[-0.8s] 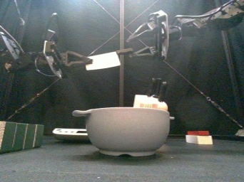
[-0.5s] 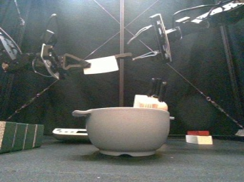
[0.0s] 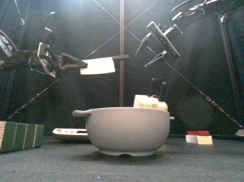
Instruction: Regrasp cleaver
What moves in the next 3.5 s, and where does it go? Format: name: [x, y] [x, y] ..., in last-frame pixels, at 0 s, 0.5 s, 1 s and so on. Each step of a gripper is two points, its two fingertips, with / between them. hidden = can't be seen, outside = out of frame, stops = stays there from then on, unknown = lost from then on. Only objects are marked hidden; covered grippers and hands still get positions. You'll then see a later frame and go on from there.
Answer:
cleaver with black handle: [100, 65] [99, 72] [98, 78] [96, 82] [95, 83] [95, 84] stops
left gripper: [88, 66]/[87, 65] [87, 72]/[86, 71] [86, 77]/[85, 76] [84, 80]/[83, 79] [83, 81]/[83, 80] [83, 82]/[83, 81] stops
right gripper: [136, 55]/[145, 66] [132, 64]/[140, 73] [128, 68]/[134, 77] [123, 64]/[125, 71] [120, 70]/[121, 75] [119, 76]/[119, 79] [118, 82]/[117, 82] [117, 85]/[116, 84]

